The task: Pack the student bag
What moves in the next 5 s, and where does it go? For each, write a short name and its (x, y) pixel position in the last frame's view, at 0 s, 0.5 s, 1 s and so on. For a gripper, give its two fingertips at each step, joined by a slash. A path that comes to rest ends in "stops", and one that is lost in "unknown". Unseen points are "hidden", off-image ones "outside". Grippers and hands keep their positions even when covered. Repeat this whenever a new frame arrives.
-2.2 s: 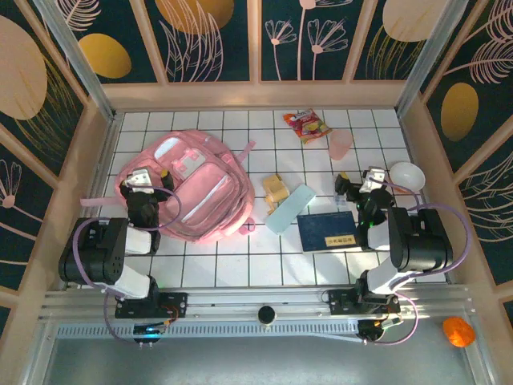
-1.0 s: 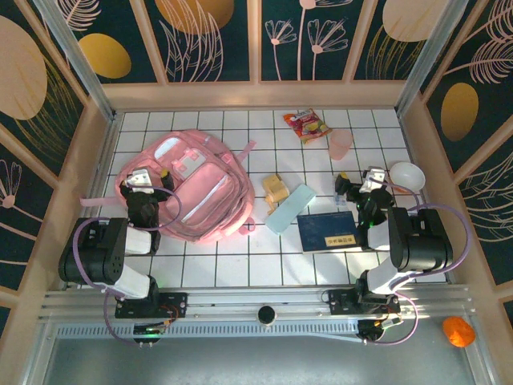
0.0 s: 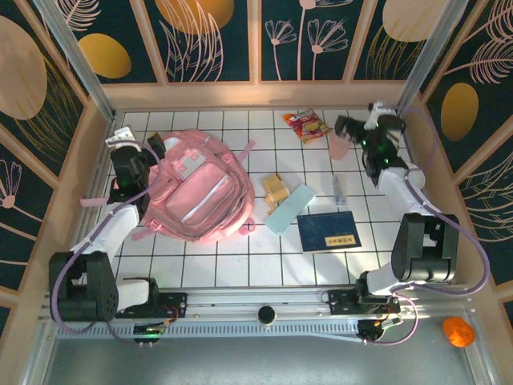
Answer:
pink backpack: (187, 186) (190, 186) (194, 187) (201, 189) (209, 192) (210, 192) (210, 192) (210, 192) (209, 191) (208, 188) (210, 193)
robot's left gripper: (126, 145)/(151, 136) (158, 205)/(169, 194) (165, 201)/(172, 194) (169, 198)/(176, 192) (171, 190)/(188, 181) (186, 169)/(203, 180) (219, 194)/(227, 215) (229, 198)/(235, 221) (228, 198)/(236, 218) (226, 196)/(227, 196) (220, 191)/(220, 192)
robot's right gripper: (342, 119)/(368, 124) (241, 172)/(260, 173) (235, 199)/(246, 200) (232, 217)/(244, 218) (238, 215)/(255, 217) (273, 187)/(292, 189) (278, 185)/(298, 186) (277, 186)/(297, 186) (277, 188)/(296, 188) (278, 187)/(298, 185) (283, 194)/(298, 183)

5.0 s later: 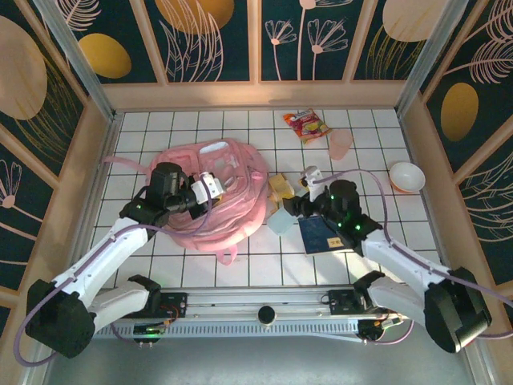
robot's left gripper: (220, 192)/(220, 192) (212, 192)/(212, 193) (208, 186)/(208, 186) (209, 182)/(209, 182) (209, 180)/(209, 180) (208, 177)/(208, 177) (209, 179)/(209, 180) (211, 180)/(211, 180) (209, 177)/(210, 177) (206, 172)/(206, 173) (206, 172)/(206, 172)
robot's right gripper: (283, 194)/(298, 183) (276, 192)/(284, 177) (268, 192)/(273, 178) (267, 194)/(268, 188) (267, 184)/(268, 181) (269, 182)/(269, 182) (270, 187)/(275, 179) (269, 188)/(275, 178) (270, 184)/(270, 184) (266, 188)/(266, 188) (260, 195)/(260, 195)

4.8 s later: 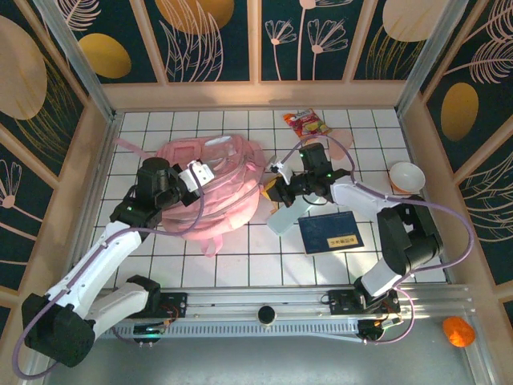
pink backpack: (210, 186) (210, 185) (211, 187) (212, 189) (213, 190) (206, 185) (197, 181) (215, 192) stops
robot's left gripper: (204, 172)/(204, 172) (208, 172)/(208, 173) (209, 173)/(209, 174) (210, 176)/(211, 176) (212, 175)/(212, 175) (206, 168)/(206, 168) (199, 164)/(200, 164) (212, 176)/(212, 176) stops
robot's right gripper: (263, 194)/(263, 193) (257, 190)/(257, 190) (255, 188)/(256, 186) (255, 189)/(256, 187) (260, 195)/(263, 190) (260, 191)/(260, 191) (249, 195)/(249, 195) (270, 191)/(277, 180) (262, 211)/(264, 199) (257, 211)/(259, 201) (255, 210)/(257, 207)

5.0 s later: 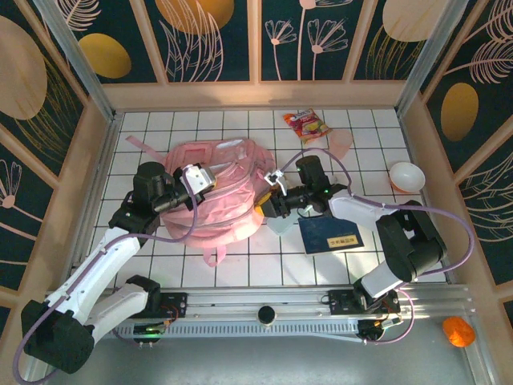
pink backpack: (217, 192) (212, 186) (206, 182) (208, 181) (213, 182) (221, 169) (213, 157) stops
robot's left gripper: (214, 176)/(214, 176) (205, 167)/(206, 167) (203, 161)/(203, 162) (212, 171)/(212, 172) (215, 176)/(215, 176) (201, 151)/(211, 161) (188, 172)/(201, 174) (203, 195)/(215, 193) (206, 189)/(216, 187) (210, 191)/(211, 191) (208, 192)/(209, 192)
robot's right gripper: (256, 210)/(257, 207) (250, 204)/(250, 204) (232, 205)/(232, 204) (245, 186)/(257, 185) (241, 190)/(243, 192) (235, 180)/(235, 180) (224, 168)/(224, 168) (221, 166)/(221, 166) (219, 167)/(219, 167) (221, 170)/(221, 170) (228, 167)/(228, 167)

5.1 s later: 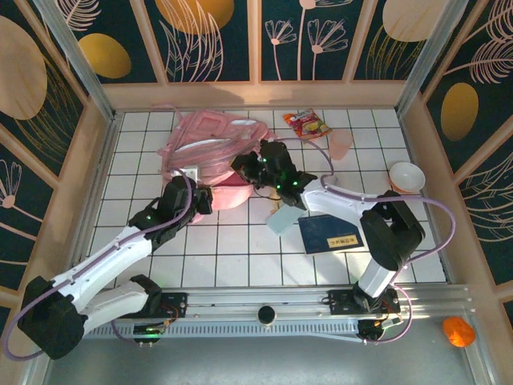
pink backpack: (216, 159) (223, 163) (224, 164) (224, 164) (227, 165) (235, 168) (237, 168) (238, 168) (248, 168) (256, 168) (251, 169)
yellow pencil sharpener: (281, 188) (282, 189) (282, 189) (283, 189) (284, 189) (290, 187) (292, 186) hidden hidden hidden hidden
robot's left gripper: (207, 191)/(207, 191) (198, 193)/(199, 193) (215, 202)/(226, 205) (218, 200)/(226, 201) (212, 202)/(213, 202) (211, 202)/(212, 202) (222, 205)/(222, 205) (224, 202)/(224, 202) (206, 188)/(207, 188) (195, 177)/(196, 177) (163, 144)/(185, 144)
robot's right gripper: (232, 164)/(232, 164) (247, 167)/(248, 167) (247, 167)/(247, 168) (243, 167)/(243, 167) (254, 166)/(254, 166) (266, 164)/(273, 169) (246, 185)/(257, 171) (235, 200)/(237, 193) (257, 188)/(257, 188) (269, 179)/(269, 178) (252, 179)/(252, 178)

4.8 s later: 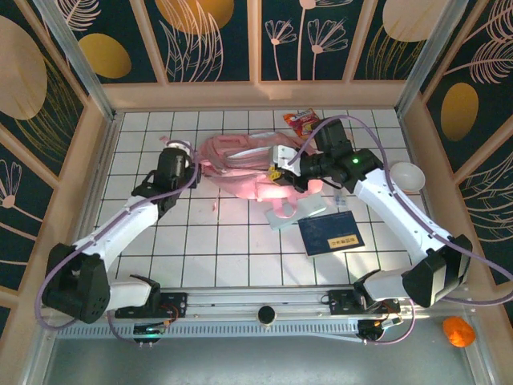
pink backpack: (258, 168) (240, 171) (239, 181) (235, 184) (228, 183) (217, 180) (209, 177) stops
robot's left gripper: (177, 165)/(194, 166) (152, 132)/(177, 128) (170, 154)/(192, 150) (197, 186)/(209, 182) (198, 188)/(207, 184) (188, 193)/(198, 189) (185, 196)/(195, 191) (183, 169)/(202, 165) (203, 169)/(218, 185) (210, 178)/(219, 202) (245, 154)/(258, 171)
robot's right gripper: (268, 177)/(268, 176) (223, 193)/(223, 192) (211, 218)/(210, 201) (269, 176)/(280, 178) (276, 196)/(287, 204) (255, 186)/(255, 186) (255, 179)/(256, 180) (270, 161)/(282, 167) (309, 192)/(324, 200) (305, 192)/(320, 200) (346, 193)/(357, 207)

